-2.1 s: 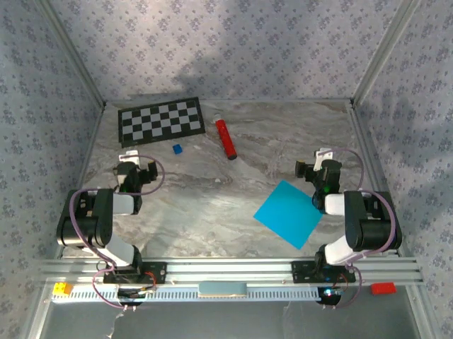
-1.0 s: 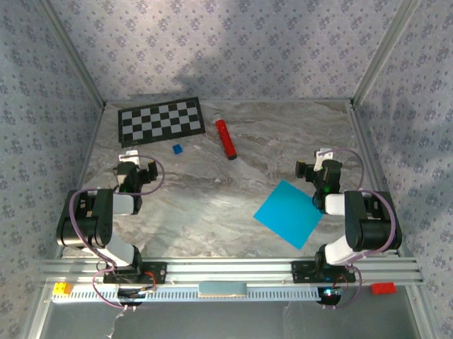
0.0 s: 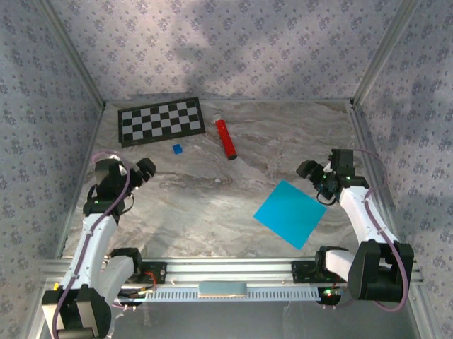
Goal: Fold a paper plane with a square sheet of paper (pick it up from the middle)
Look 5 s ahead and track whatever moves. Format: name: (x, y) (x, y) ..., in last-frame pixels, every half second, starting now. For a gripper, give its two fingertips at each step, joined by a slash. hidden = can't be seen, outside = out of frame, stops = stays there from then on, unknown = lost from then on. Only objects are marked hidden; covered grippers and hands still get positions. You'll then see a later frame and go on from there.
blue square paper sheet: (290, 213) (288, 212) (275, 208) (248, 203) (247, 204) (237, 203) (227, 204) stops
robot's left gripper: (131, 176)/(149, 162) (156, 189)/(173, 176) (159, 188)/(178, 177) (156, 189)/(175, 177) (160, 192)/(178, 180) (162, 195)/(180, 184) (173, 197)/(194, 189) (206, 190)/(227, 188) (217, 195)/(237, 195) (218, 197)/(239, 197) (218, 199)/(240, 199)
robot's right gripper: (301, 171)/(319, 185) (281, 196)/(297, 208) (265, 194)/(282, 202) (236, 195)/(254, 198) (242, 190)/(260, 193) (235, 195)/(251, 199) (225, 187)/(244, 190) (270, 183)/(288, 191) (275, 181)/(293, 190) (271, 182)/(289, 191) (270, 182)/(288, 191)

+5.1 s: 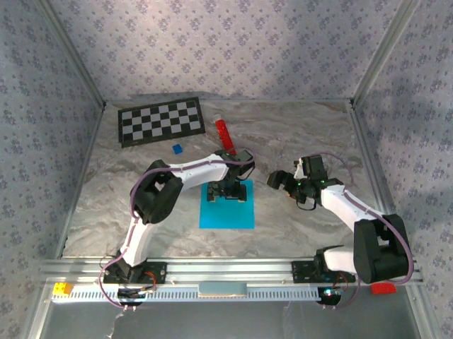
blue square paper sheet: (226, 204) (227, 204) (228, 204) (230, 202) (238, 198) (248, 195) (248, 196) (248, 198) (246, 197) (243, 198) (241, 199)
robot's left gripper: (218, 200)/(240, 199) (218, 200)/(240, 200) (220, 200)/(240, 200) (227, 198)/(237, 198) (238, 186)/(246, 186) (244, 190)/(251, 188) (247, 190)/(254, 187) (239, 195)/(250, 191) (233, 191)/(245, 188) (229, 193)/(241, 190) (225, 195)/(237, 193)
robot's right gripper: (270, 182)/(288, 191) (270, 180)/(288, 189) (270, 177)/(288, 186) (278, 170)/(297, 181) (291, 170)/(309, 183) (284, 170)/(301, 183) (275, 170)/(289, 181) (271, 173)/(285, 183) (270, 175)/(284, 185) stops

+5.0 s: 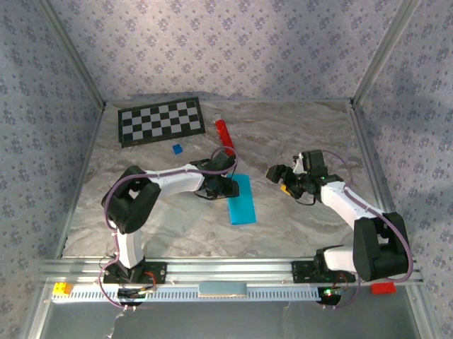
robot's right gripper: (268, 177)/(282, 186) (267, 178)/(281, 188) (266, 179)/(281, 189) (266, 180)/(280, 189) (265, 181)/(280, 190) (264, 181)/(279, 190) (263, 185)/(272, 190) (258, 187)/(262, 189) (251, 192)/(251, 192) (248, 195)/(248, 195) (248, 198)/(248, 198)

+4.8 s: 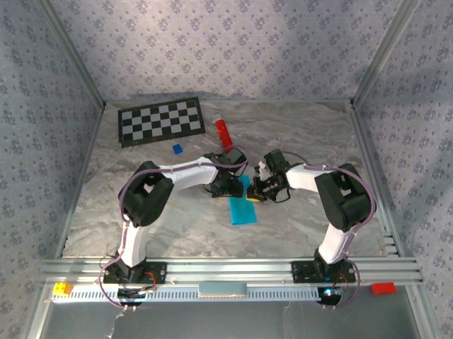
robot's left gripper: (225, 195)/(240, 195) (225, 194)/(240, 194) (232, 180)/(237, 178) (240, 188)/(240, 188) (236, 196)/(236, 195) (235, 195)/(235, 195) (236, 202)/(236, 202) (235, 203)/(235, 203) (237, 210)/(237, 210) (237, 210)/(237, 210) (239, 216)/(240, 216)

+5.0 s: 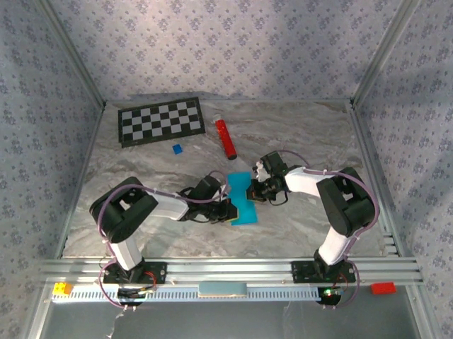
robot's left gripper: (239, 216)/(240, 216) (236, 222)/(237, 222) (234, 219)/(234, 219) (237, 188)/(237, 188) (236, 193)/(237, 193) (237, 186)/(238, 186) (234, 187)/(235, 187) (233, 184)/(234, 184) (234, 184)/(235, 183) (235, 177)/(236, 177) (232, 178)/(233, 178)

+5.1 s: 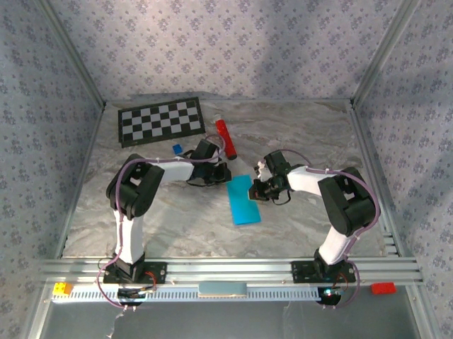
robot's left gripper: (231, 178)/(232, 177) (227, 174)/(228, 174) (226, 166)/(227, 166) (236, 183)/(237, 183) (235, 181)/(236, 181) (228, 175)/(228, 174) (221, 169)/(222, 168) (236, 191)/(237, 191) (231, 196)/(233, 196) (235, 188)/(236, 187) (232, 190)/(232, 189)

